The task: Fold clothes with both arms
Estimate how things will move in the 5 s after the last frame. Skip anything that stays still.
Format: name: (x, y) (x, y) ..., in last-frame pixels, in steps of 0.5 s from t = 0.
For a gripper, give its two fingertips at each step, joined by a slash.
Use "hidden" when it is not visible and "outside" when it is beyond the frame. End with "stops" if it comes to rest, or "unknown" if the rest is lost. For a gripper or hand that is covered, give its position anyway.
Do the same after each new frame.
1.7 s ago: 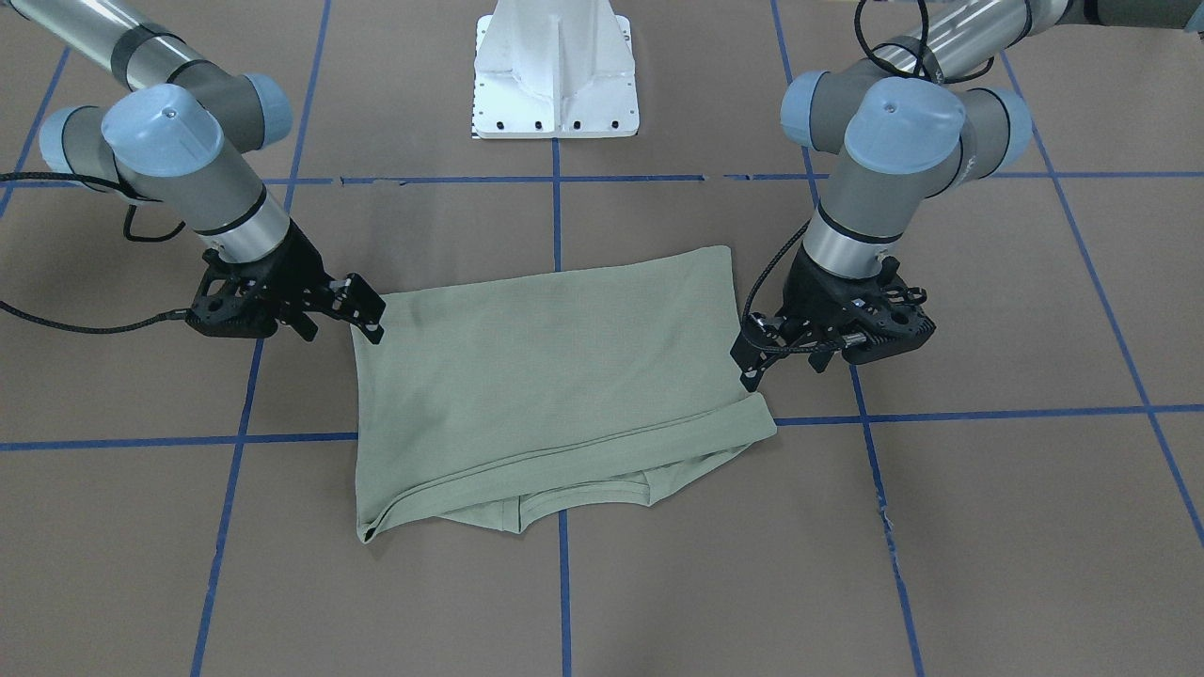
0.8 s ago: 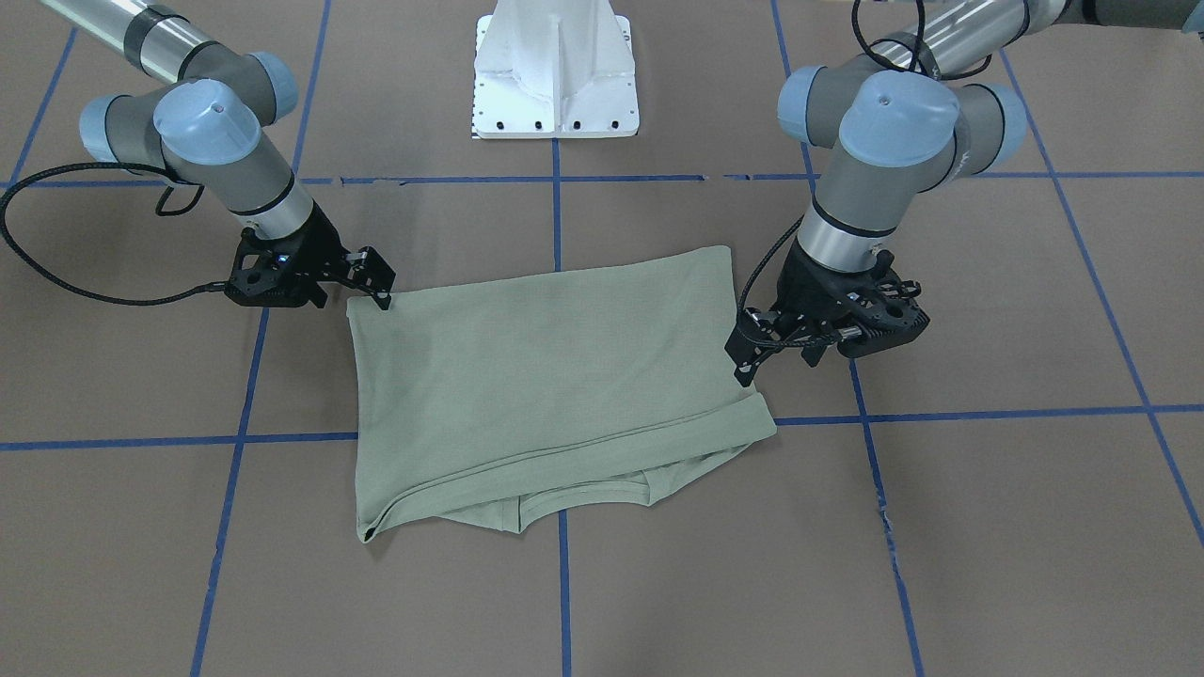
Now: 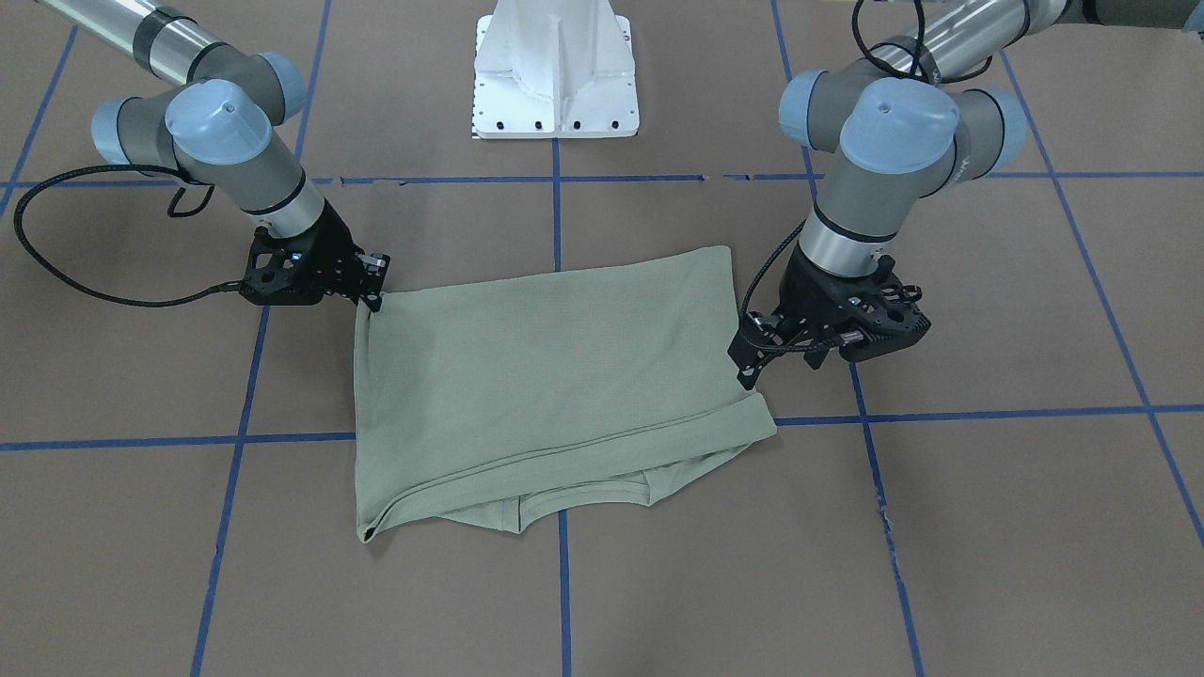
light green folded shirt: (551, 387) (523, 365) (488, 333) (441, 284) (425, 267) (425, 267) (425, 267) (425, 267) (425, 268) (425, 269) (457, 291)
robot's left gripper: (808, 366)/(747, 384) (808, 366)/(747, 384) (806, 364)/(744, 381) (806, 363)/(744, 380) (771, 337)/(709, 350) (688, 249)/(633, 259) (646, 198)/(597, 212) (641, 216)/(596, 233) (634, 224)/(593, 239) (617, 234)/(610, 236) (652, 277)/(647, 279)
robot's right gripper: (384, 310)/(363, 311) (372, 301)/(367, 301) (348, 225)/(343, 225) (329, 135)/(325, 136) (342, 114)/(314, 119) (332, 154)/(276, 164) (313, 188)/(255, 198) (312, 198)/(255, 207) stops

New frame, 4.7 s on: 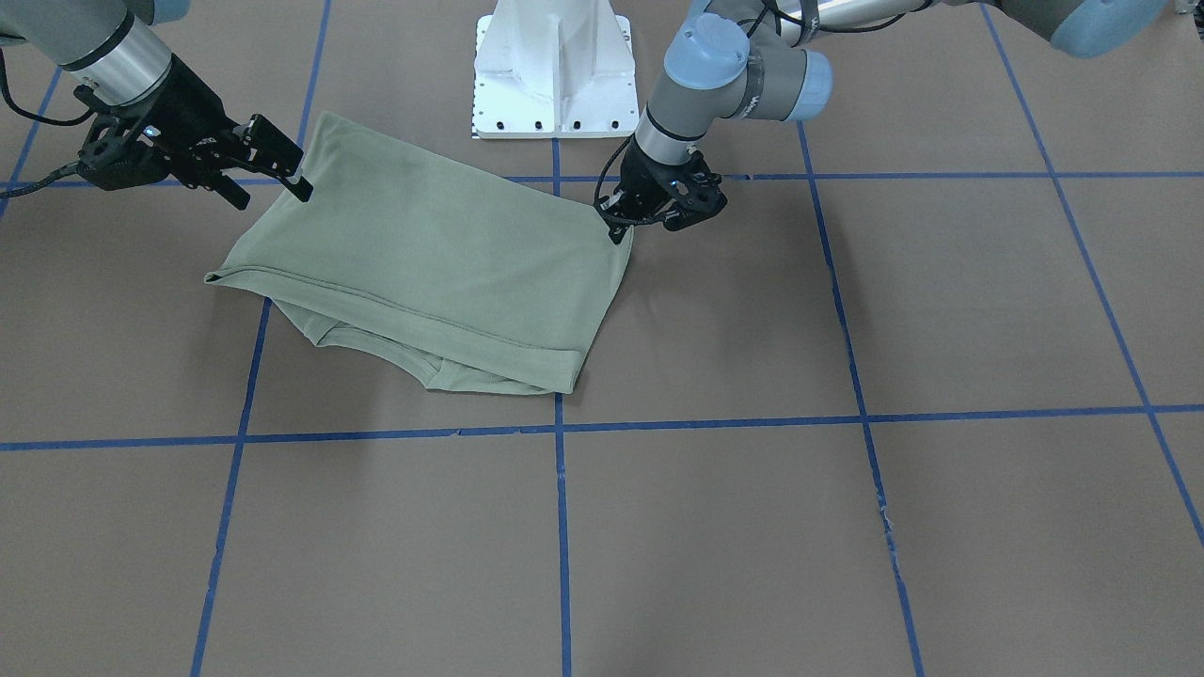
light green folded shirt: (425, 269) (483, 310) (542, 350) (561, 382) (568, 411) (574, 433) stops
robot's left gripper: (625, 245)/(621, 247) (681, 309)/(677, 312) (718, 404)/(713, 407) (696, 527)/(691, 529) (675, 568)/(649, 575) (715, 569)/(645, 586) (777, 478)/(707, 484) (772, 375)/(703, 371) (763, 358)/(697, 354) stops
robot's right gripper: (310, 199)/(252, 208) (309, 200)/(251, 209) (305, 204)/(247, 212) (304, 204)/(247, 212) (302, 209)/(243, 218) (311, 219)/(252, 229) (363, 246)/(301, 255) (474, 267)/(406, 277) (505, 268)/(441, 277) (501, 275)/(439, 284) (492, 280)/(430, 289)

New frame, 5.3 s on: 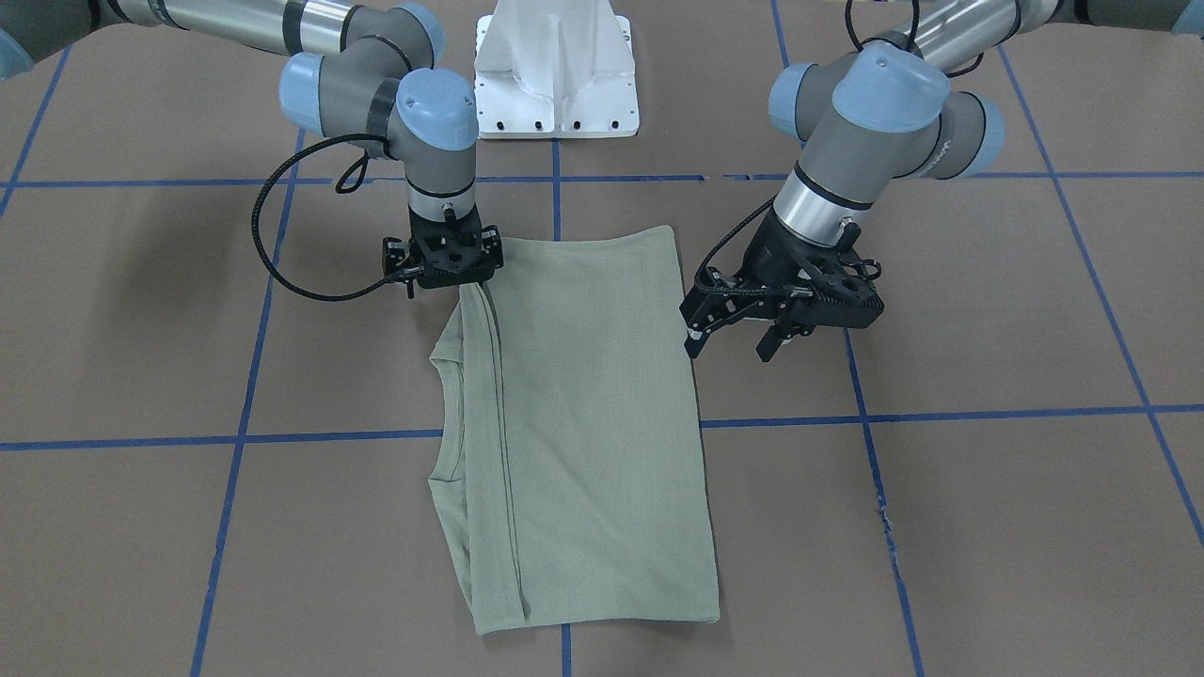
robot's left gripper: (759, 358)/(693, 354) (753, 355)/(687, 350) (751, 354)/(684, 349) (750, 354)/(683, 348) (750, 354)/(684, 348) (749, 354)/(682, 348) (748, 353)/(681, 348) (743, 352)/(677, 346) (734, 347)/(668, 342) stops
robot's right gripper: (482, 285)/(420, 294) (446, 302)/(382, 312) (424, 317)/(356, 327) (469, 354)/(398, 367) (506, 356)/(439, 369) (499, 350)/(435, 363) (488, 351)/(423, 363) (469, 357)/(402, 368) (429, 360)/(361, 369) (437, 364)/(367, 375) (484, 395)/(413, 409)

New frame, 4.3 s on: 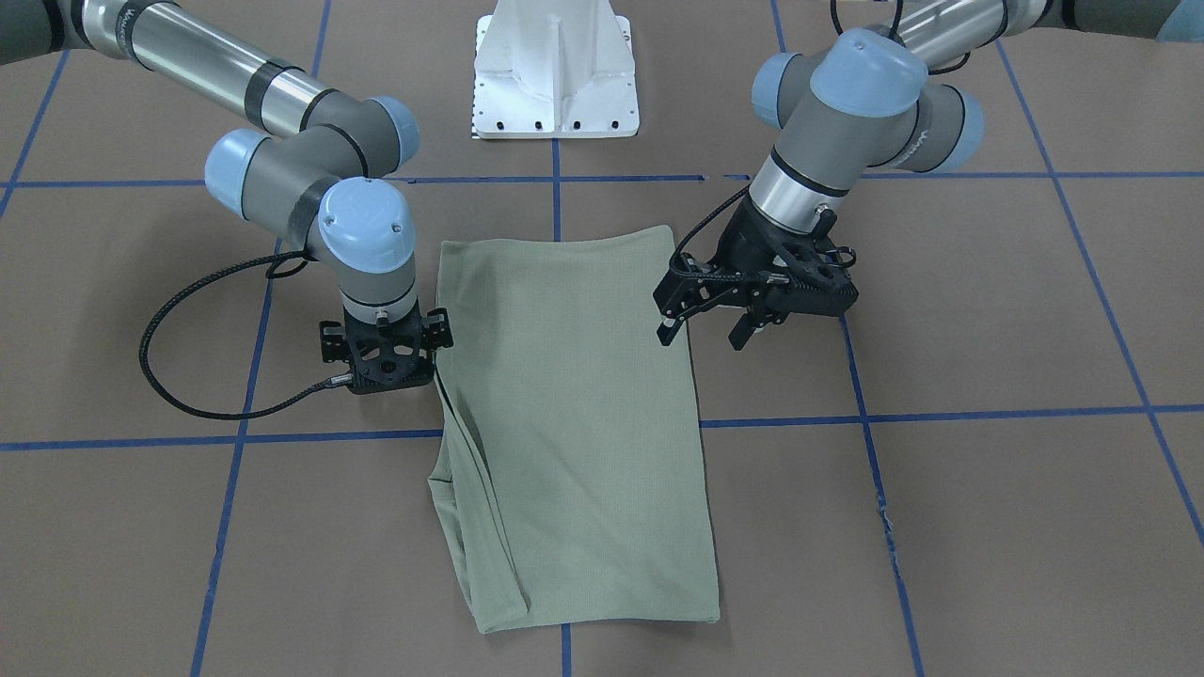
robot's left gripper: (731, 346)/(665, 341) (731, 346)/(665, 341) (731, 346)/(666, 341) (730, 346)/(664, 340) (726, 343)/(660, 336) (715, 326)/(647, 314) (713, 324)/(646, 311) (712, 323)/(644, 309) stops
robot's right gripper: (430, 360)/(361, 369) (467, 379)/(396, 393) (489, 415)/(419, 429) (471, 431)/(401, 446) (437, 453)/(364, 467) (430, 463)/(357, 479) (468, 473)/(393, 493) (494, 501)/(421, 523) (488, 507)/(416, 528) (482, 510)/(409, 531) (448, 528)/(373, 549)

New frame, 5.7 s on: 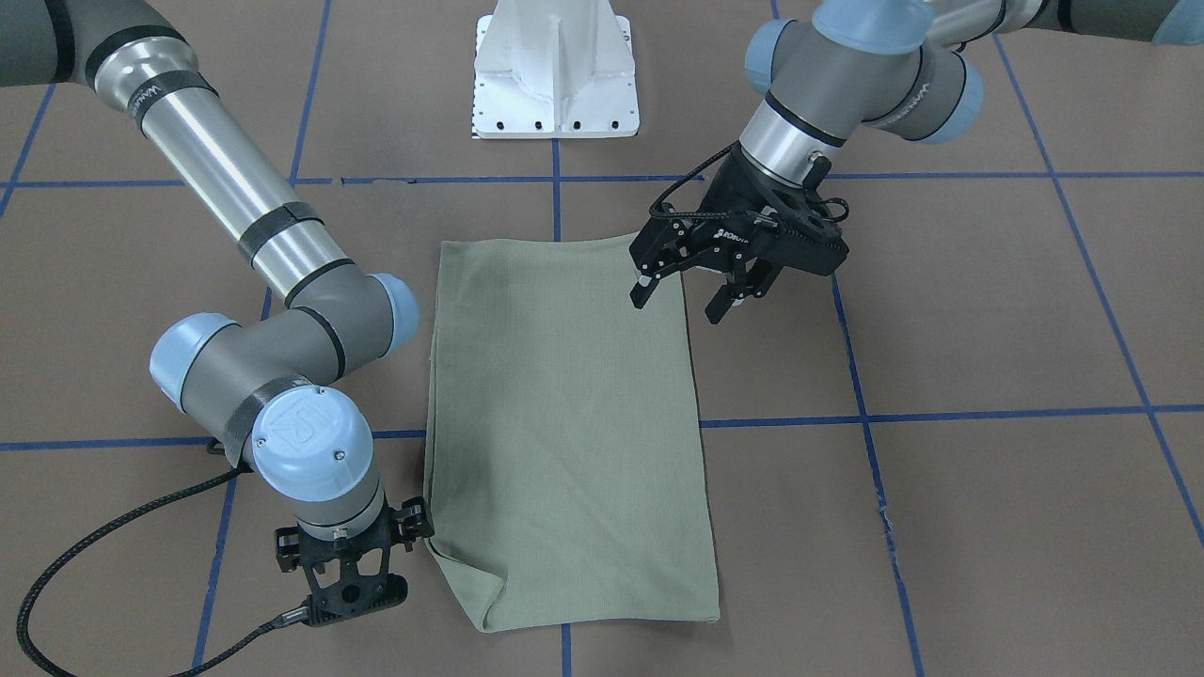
robot's left gripper: (709, 320)/(640, 306) (711, 322)/(643, 308) (711, 321)/(643, 307) (710, 320)/(641, 306) (710, 322)/(642, 308) (711, 323)/(643, 310) (710, 297)/(647, 292) (699, 233)/(649, 242) (684, 207)/(639, 224) (677, 224)/(637, 240) (681, 233)/(642, 249)
robot's right gripper: (411, 547)/(331, 568) (475, 545)/(398, 569) (501, 544)/(428, 566) (490, 560)/(415, 581) (458, 594)/(379, 615) (440, 609)/(356, 630) (439, 552)/(355, 574) (430, 421)/(353, 437) (430, 355)/(358, 370) stops

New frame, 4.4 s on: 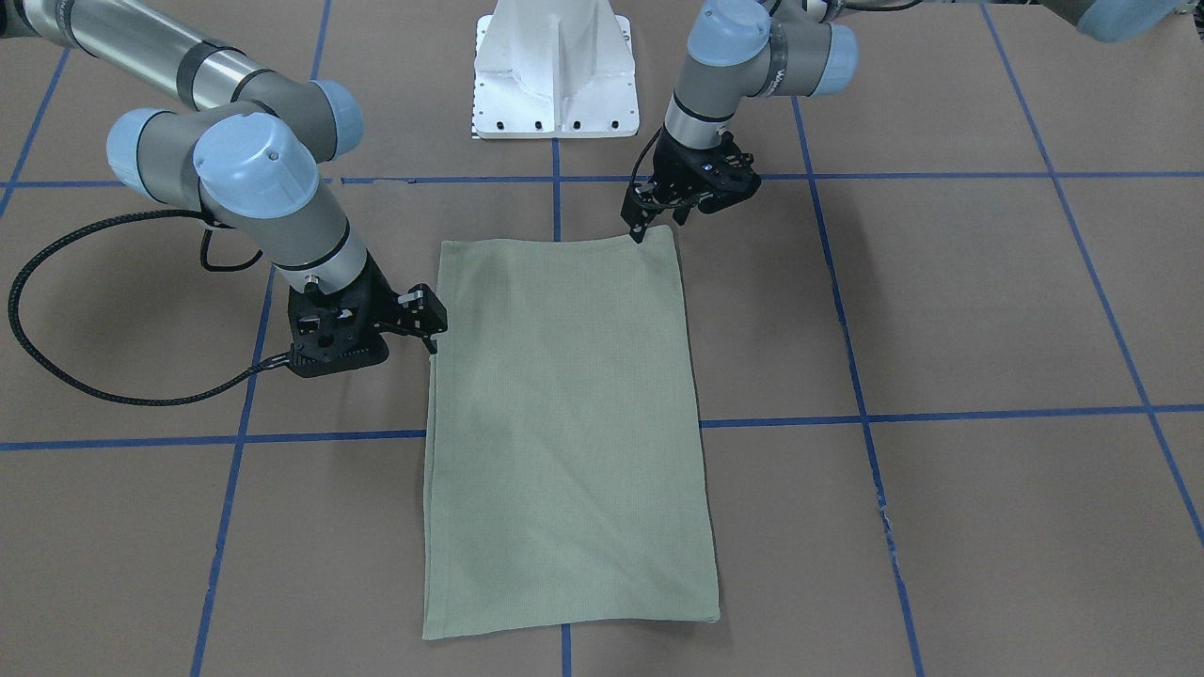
robot's left gripper: (677, 222)/(636, 238) (681, 233)/(642, 249) (676, 240)/(639, 255) (670, 247)/(640, 260) (667, 248)/(645, 258) (655, 245)/(652, 247) (642, 229)/(638, 231) (639, 227)/(635, 228) stops
robot's right gripper: (433, 350)/(362, 365) (433, 350)/(362, 365) (433, 350)/(362, 365) (434, 350)/(363, 365) (434, 350)/(363, 365) (434, 348)/(363, 362) (462, 307)/(395, 312) (500, 251)/(442, 242) (501, 250)/(448, 231) stops

